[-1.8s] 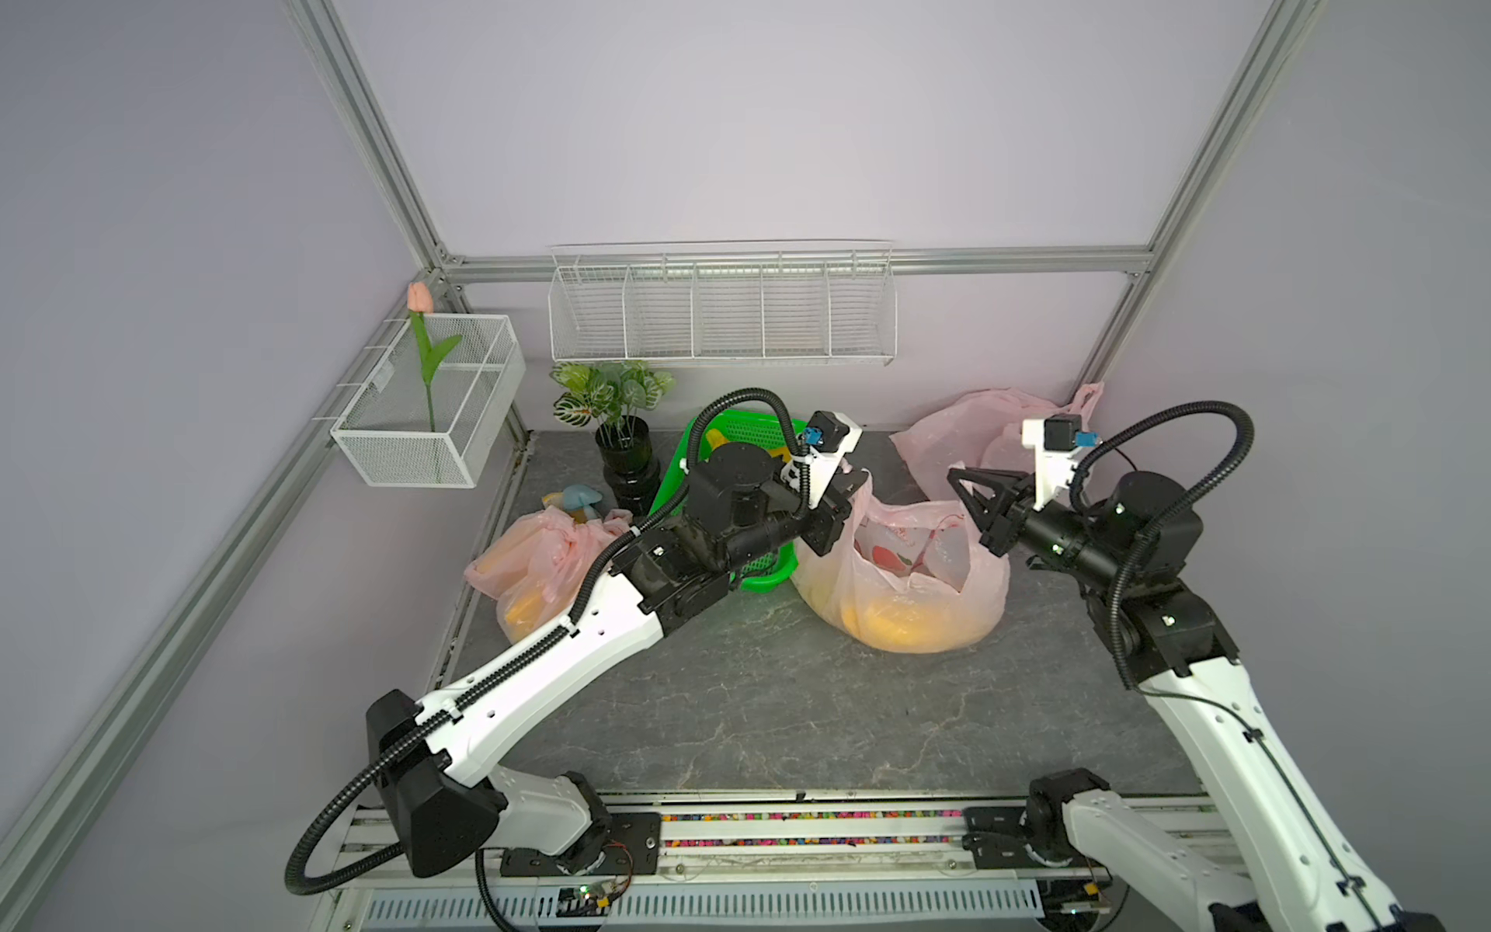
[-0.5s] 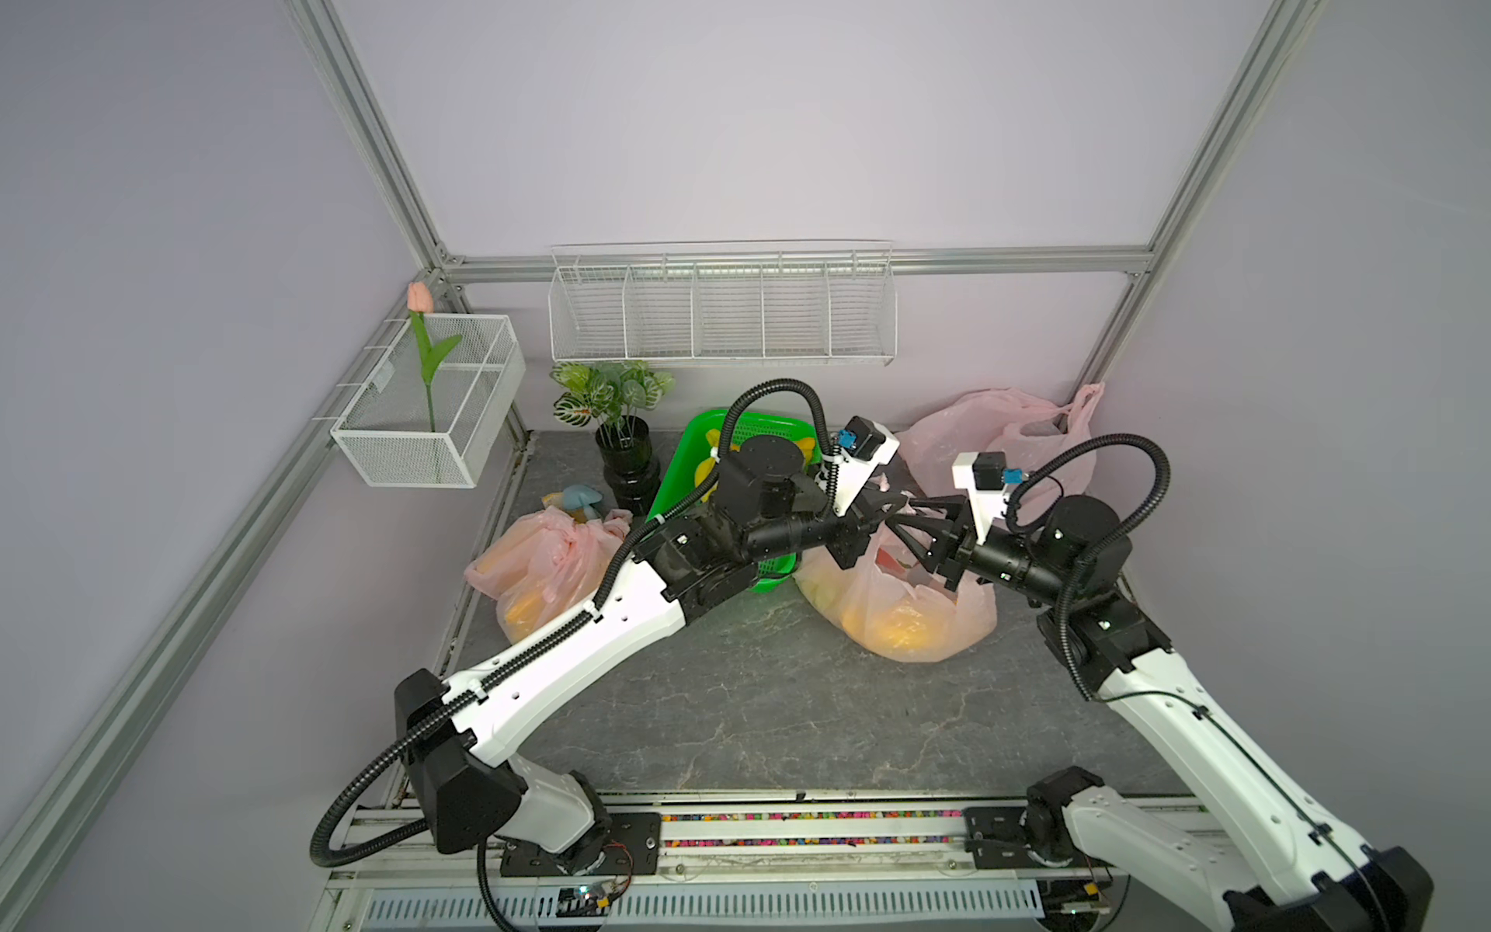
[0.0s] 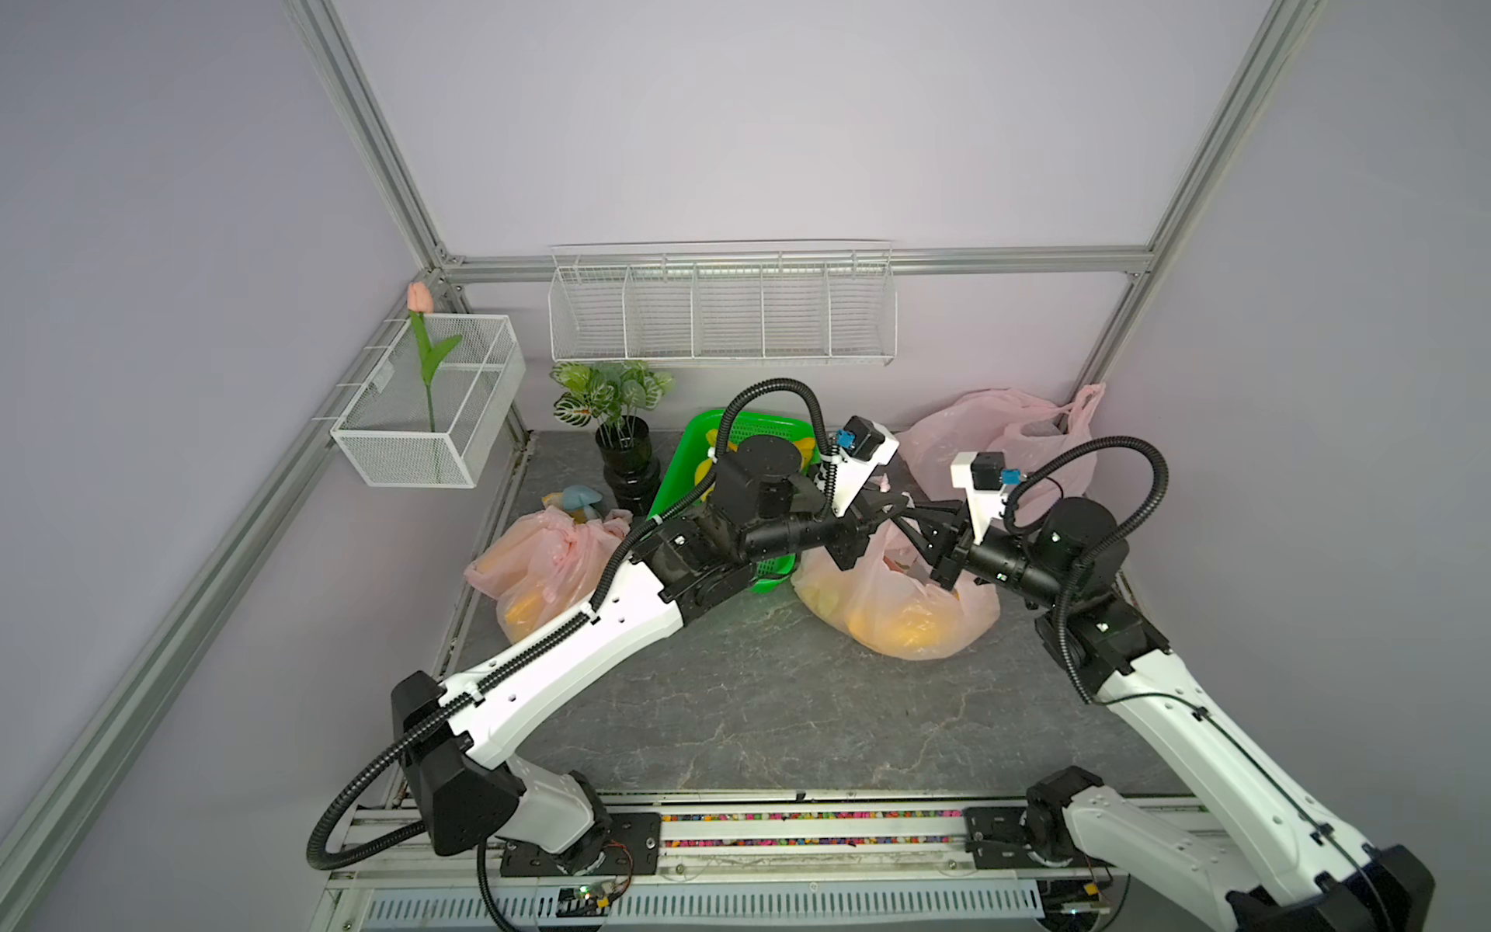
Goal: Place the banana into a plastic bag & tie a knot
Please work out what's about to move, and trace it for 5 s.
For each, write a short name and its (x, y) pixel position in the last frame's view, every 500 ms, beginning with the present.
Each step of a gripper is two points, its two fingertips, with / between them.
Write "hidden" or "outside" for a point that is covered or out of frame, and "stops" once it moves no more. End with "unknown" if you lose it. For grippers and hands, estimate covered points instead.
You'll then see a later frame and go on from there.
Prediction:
pink plastic bag with bananas: (897, 585) (897, 577) (897, 576) (901, 580) (904, 580) (902, 573) (897, 559) (888, 592) (885, 610) stops
robot's left gripper: (904, 499)/(905, 501) (816, 482)/(865, 543) (851, 486)/(889, 547) (878, 473)/(910, 535) (905, 525)/(906, 527) (883, 501)/(884, 502) (868, 481)/(869, 482) (884, 524)/(885, 525) (898, 560)/(901, 571) (900, 564)/(904, 595) (908, 555)/(912, 580)
robot's right gripper: (889, 508)/(891, 505) (899, 509)/(900, 508) (896, 515)/(897, 514) (893, 517)/(895, 515) (900, 510)/(902, 509) (912, 512)/(920, 506) (923, 517)/(925, 515) (890, 518)/(891, 516) (873, 531)/(874, 529) (876, 526)/(877, 524) (877, 519)/(878, 517)

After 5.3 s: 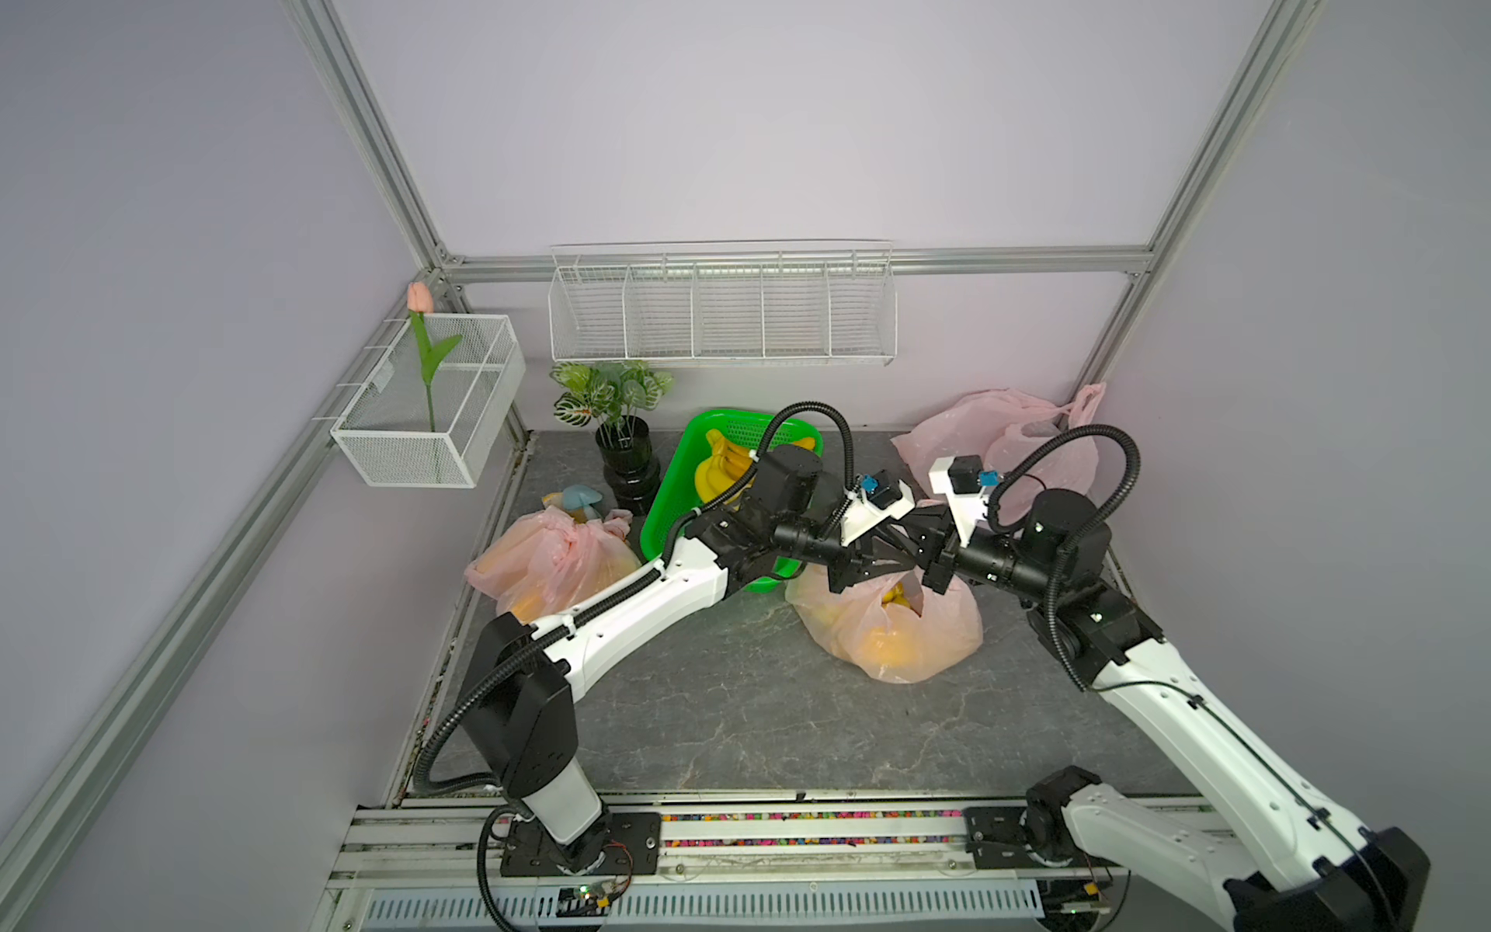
robot's left gripper: (912, 556)/(914, 566) (915, 558)/(915, 559) (905, 549)/(906, 551) (908, 562)/(908, 563) (899, 544)/(900, 545) (898, 544)/(898, 545) (891, 544)/(892, 545) (888, 546)/(893, 557) (892, 542)/(896, 550) (891, 546)/(892, 547) (875, 568)/(876, 569)
robot's right gripper: (877, 517)/(878, 515) (879, 524)/(889, 511) (917, 531)/(942, 513) (899, 506)/(927, 495) (919, 520)/(922, 518) (895, 567)/(900, 564) (888, 552)/(897, 548) (889, 550)/(895, 547) (884, 559)/(888, 557) (884, 571)/(906, 558) (890, 575)/(918, 556)

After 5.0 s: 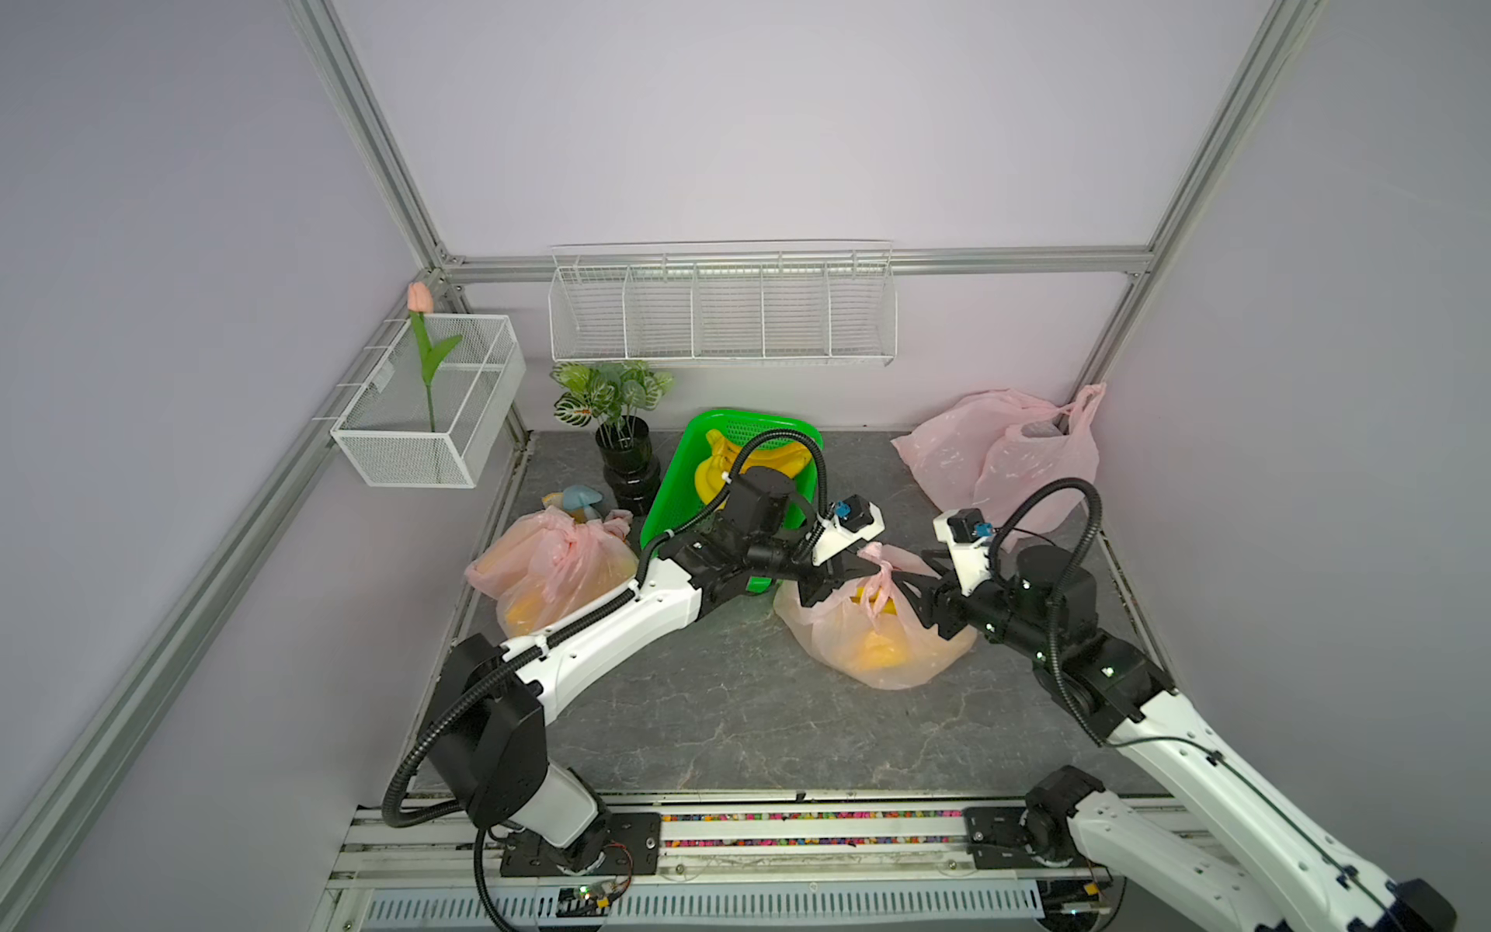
pink plastic bag with bananas: (874, 620) (869, 624) (871, 630) (869, 628) (876, 603) (882, 587) (877, 589) (879, 599) (869, 601) stops
robot's left gripper: (876, 567)/(876, 568) (872, 571)/(872, 572) (872, 583)/(872, 584) (874, 577)/(874, 579) (894, 544)/(897, 553) (837, 507)/(855, 531) (856, 505)/(868, 515) (904, 570)/(911, 581) (838, 528)/(852, 545) (855, 509)/(869, 525) (869, 536)/(878, 553)
robot's right gripper: (893, 571)/(921, 553) (863, 593)/(887, 568) (861, 585)/(873, 572) (868, 565)/(870, 564) (892, 526)/(893, 525) (901, 521)/(902, 520) (901, 521)/(902, 521) (895, 514)/(896, 513) (894, 517)/(895, 516) (892, 520)/(893, 519) (877, 528)/(878, 527)

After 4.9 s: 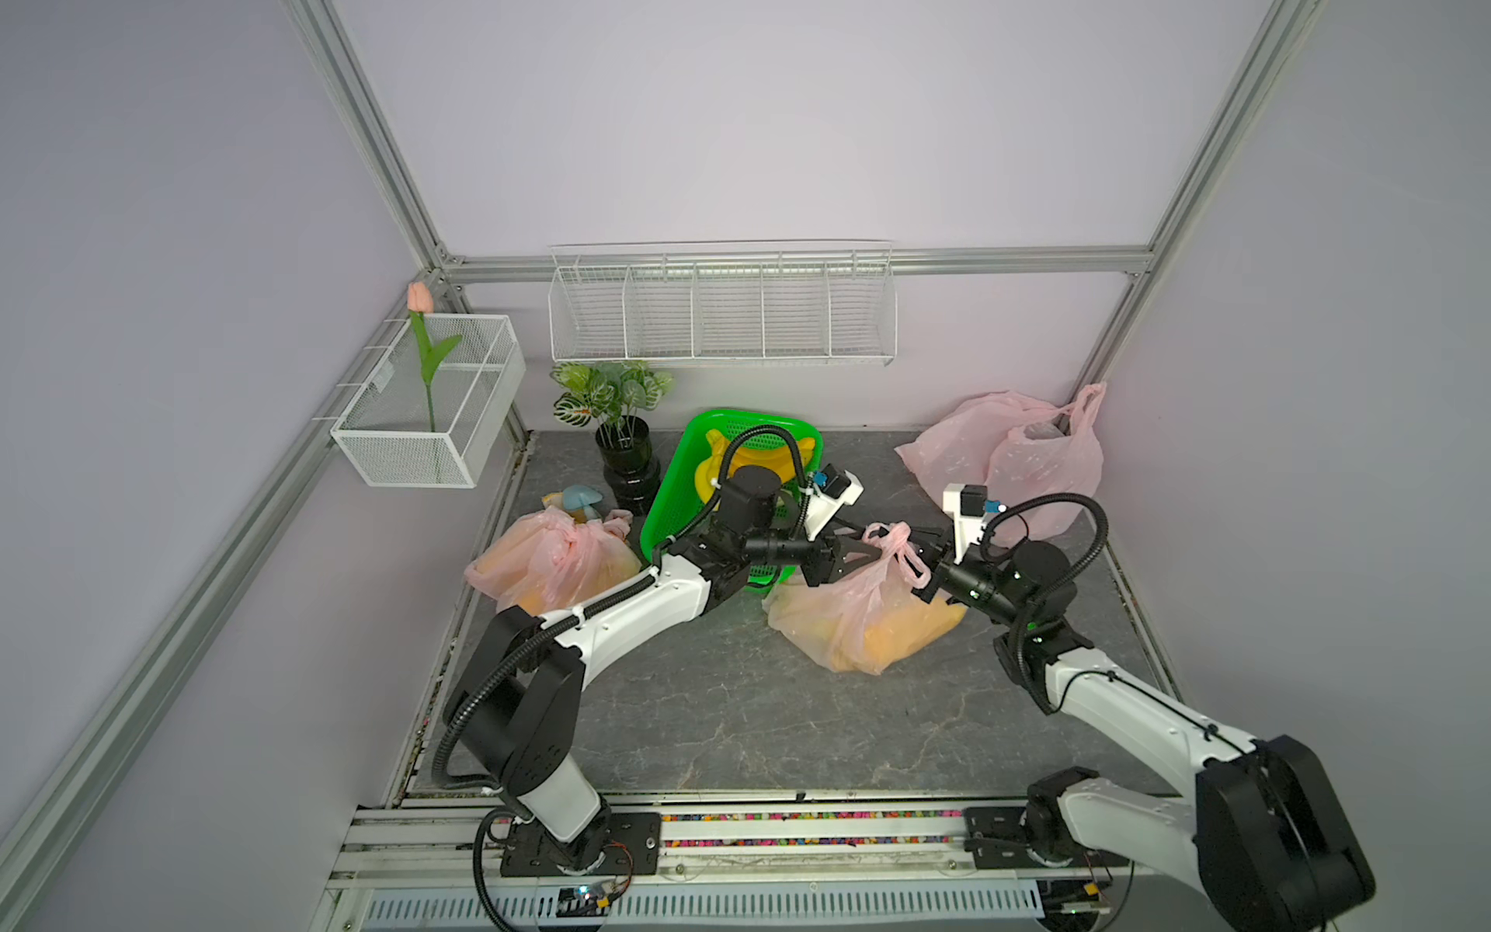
robot's left gripper: (868, 534)/(879, 554) (873, 542)/(873, 543) (859, 522)/(859, 522) (878, 517)/(879, 518) (881, 536)/(882, 537) (870, 539)/(870, 540) (867, 537)/(868, 537) (879, 551)/(879, 552) (869, 548)/(876, 556) (844, 544)/(861, 568) (866, 555)/(873, 567)
robot's right gripper: (880, 526)/(881, 525) (875, 530)/(876, 528) (889, 539)/(916, 522) (908, 535)/(930, 532) (926, 537)/(930, 538) (948, 546)/(949, 546) (910, 548)/(919, 549) (894, 539)/(906, 542) (889, 541)/(890, 541) (887, 549)/(888, 549) (883, 553)/(884, 553)

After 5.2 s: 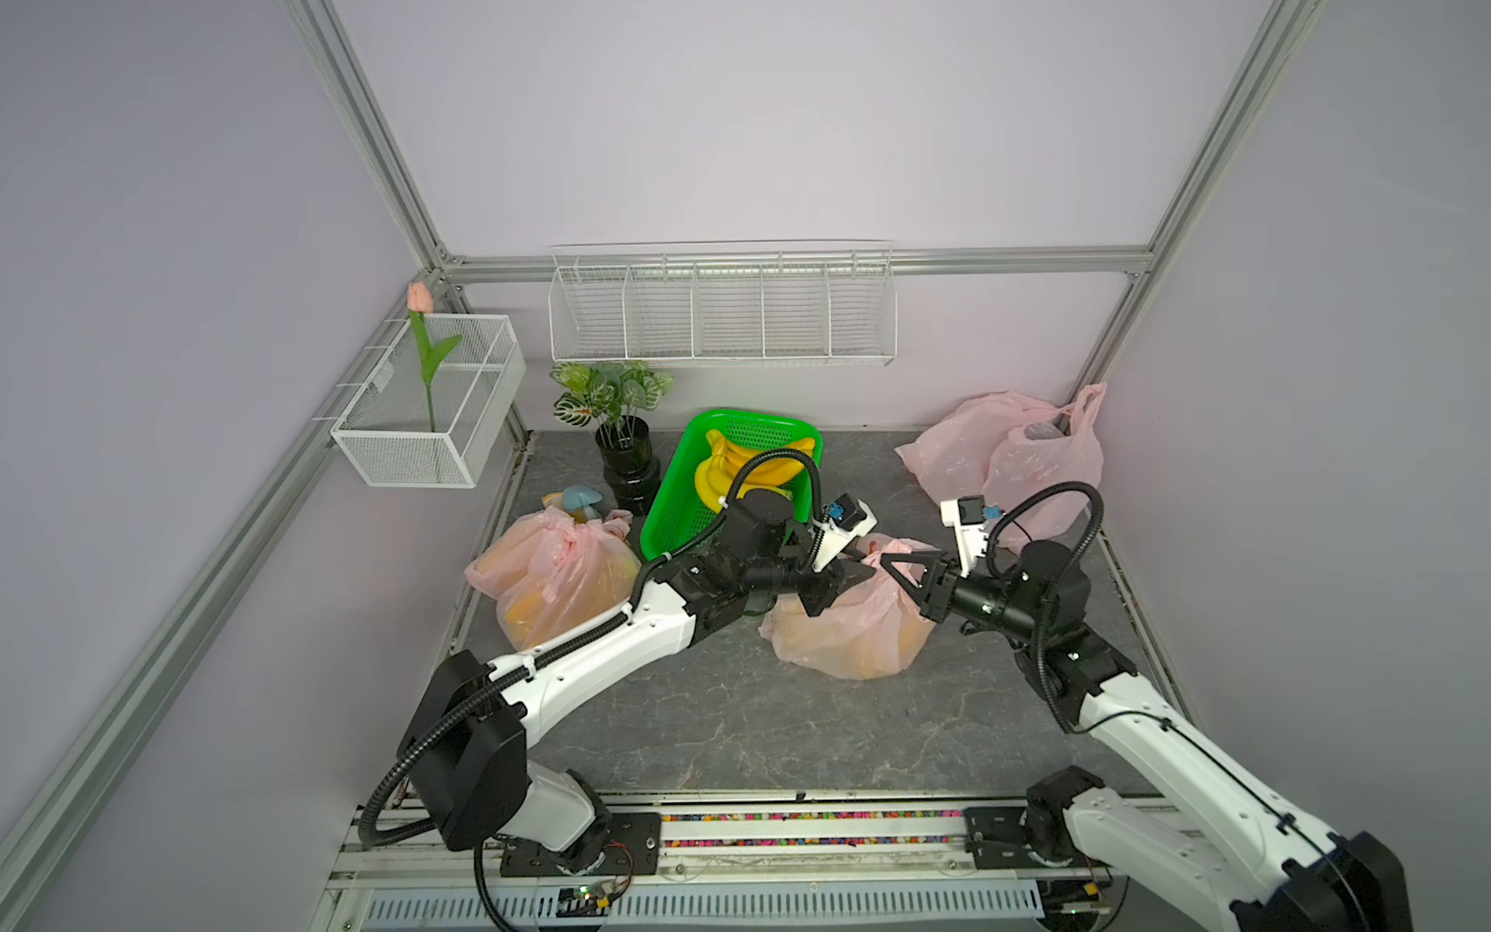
pink plastic bag with bananas: (850, 615) (850, 615) (850, 615) (850, 615) (850, 613) (852, 609) (856, 608) (860, 604) (867, 596) (876, 590) (884, 586)
robot's left gripper: (865, 559)/(872, 572) (863, 563)/(868, 570) (864, 564)/(865, 565) (861, 560)/(862, 561) (853, 546)/(853, 546) (848, 539)/(849, 540) (842, 529)/(843, 530) (841, 504)/(842, 505) (828, 488)/(829, 489) (822, 486)/(823, 486) (825, 474)/(826, 474)
robot's right gripper: (881, 555)/(882, 555) (880, 558)/(880, 557) (879, 559)/(880, 559) (878, 560)/(879, 560) (875, 563)/(882, 559) (881, 579)/(889, 574) (895, 582)/(897, 582) (912, 596)/(913, 595) (930, 617)/(932, 617) (948, 628)/(949, 629) (961, 630)/(962, 631)

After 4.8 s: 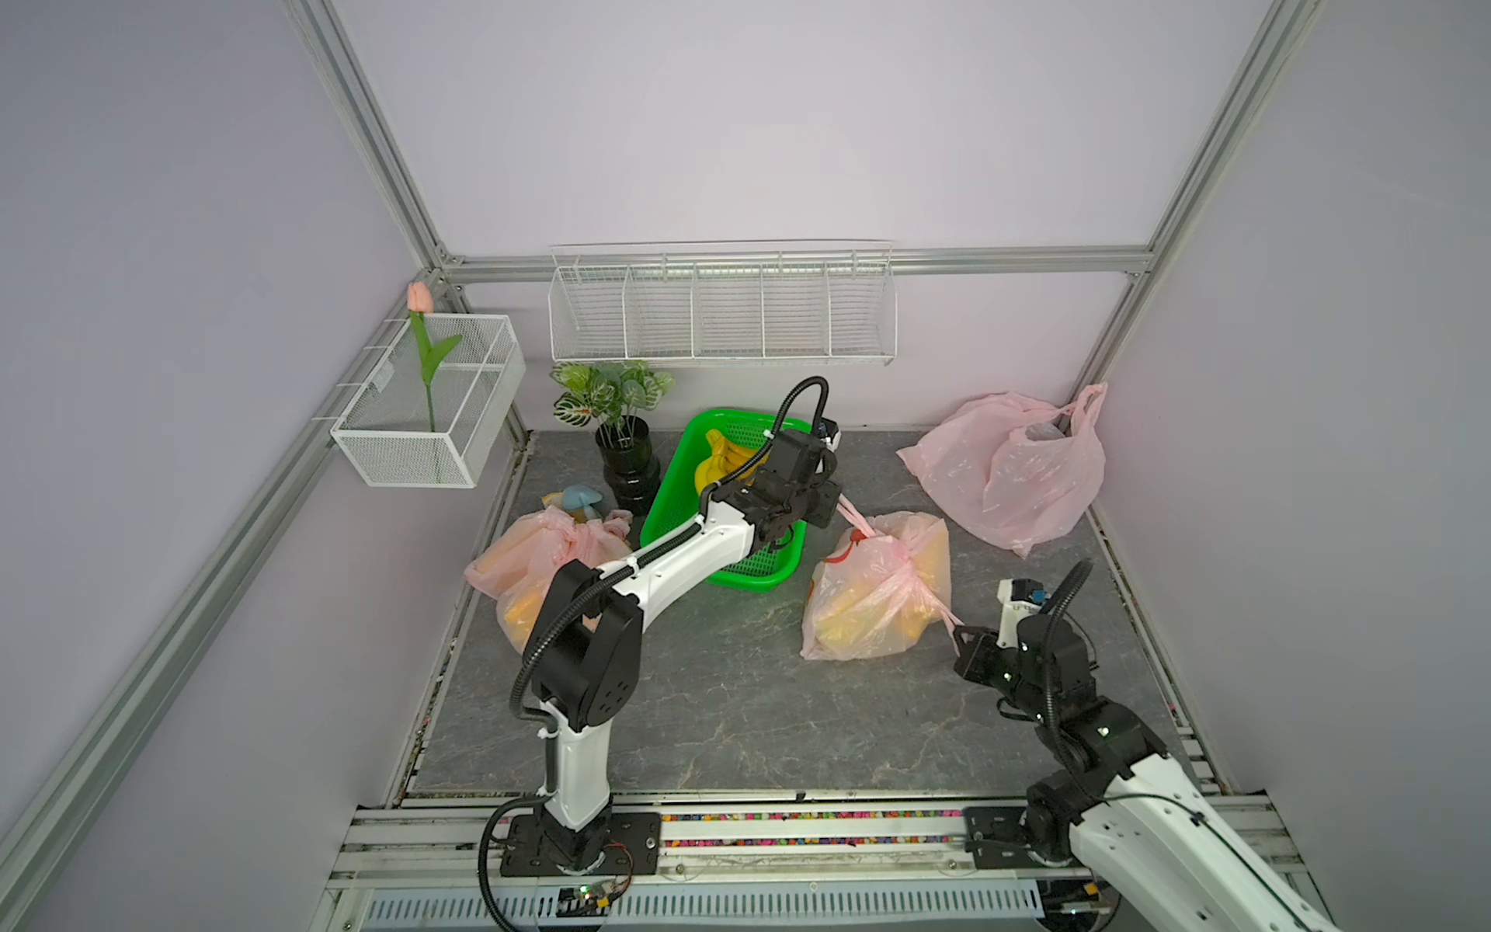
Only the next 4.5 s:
pink plastic bag with bananas: (881, 587) (890, 582) (888, 588) (885, 594) (883, 599) (862, 564) (634, 555) (623, 662) (598, 638) (582, 624)
knotted pink bag of fruit: (555, 582) (555, 582) (555, 582) (555, 582) (555, 582) (555, 582) (555, 582) (547, 575) (530, 556) (519, 545)
robot's left gripper: (821, 483)/(823, 483) (827, 473)/(836, 477) (871, 469)/(925, 508) (886, 542)/(922, 571) (902, 558)/(904, 559) (852, 524)/(853, 525) (651, 536)/(653, 535) (577, 609)/(578, 608) (567, 583)/(568, 582) (540, 560)/(571, 533)
robot's right gripper: (957, 630)/(958, 631) (963, 633)/(964, 634) (947, 636)/(957, 639) (944, 630)/(977, 633) (962, 630)/(1008, 636) (967, 630)/(1021, 640) (960, 623)/(1012, 633) (956, 623)/(1008, 633) (957, 626)/(1009, 636) (966, 602)/(1022, 617)

